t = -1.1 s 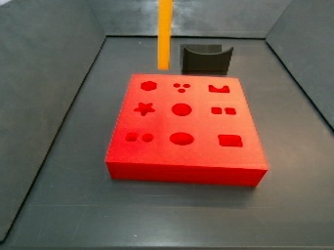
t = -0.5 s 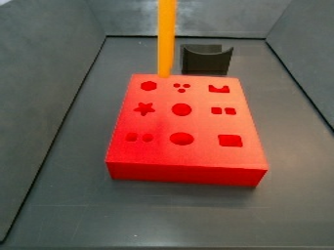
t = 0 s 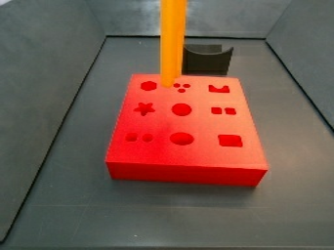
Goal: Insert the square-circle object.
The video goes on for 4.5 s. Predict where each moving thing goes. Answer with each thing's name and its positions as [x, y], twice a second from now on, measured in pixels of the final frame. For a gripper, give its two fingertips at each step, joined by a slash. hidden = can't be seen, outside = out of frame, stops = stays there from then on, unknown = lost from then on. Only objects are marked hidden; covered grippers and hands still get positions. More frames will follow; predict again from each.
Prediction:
orange two-pronged peg: [173, 26] [171, 37] [170, 40] [170, 42] [171, 48] [139, 62] [135, 78] [131, 95] [129, 107] [122, 122]
red block with shaped holes: [185, 128] [185, 128] [185, 128] [185, 128] [185, 128] [185, 128] [185, 128] [185, 128] [184, 129] [177, 132]
gripper: outside [184, 18]/[161, 9] [176, 23]/[161, 11] [175, 15]/[165, 6] [168, 22]/[170, 12] [130, 47]/[140, 32] [120, 76]/[130, 60] [123, 79]/[131, 63] [122, 92]/[130, 77] [116, 111]/[125, 94]

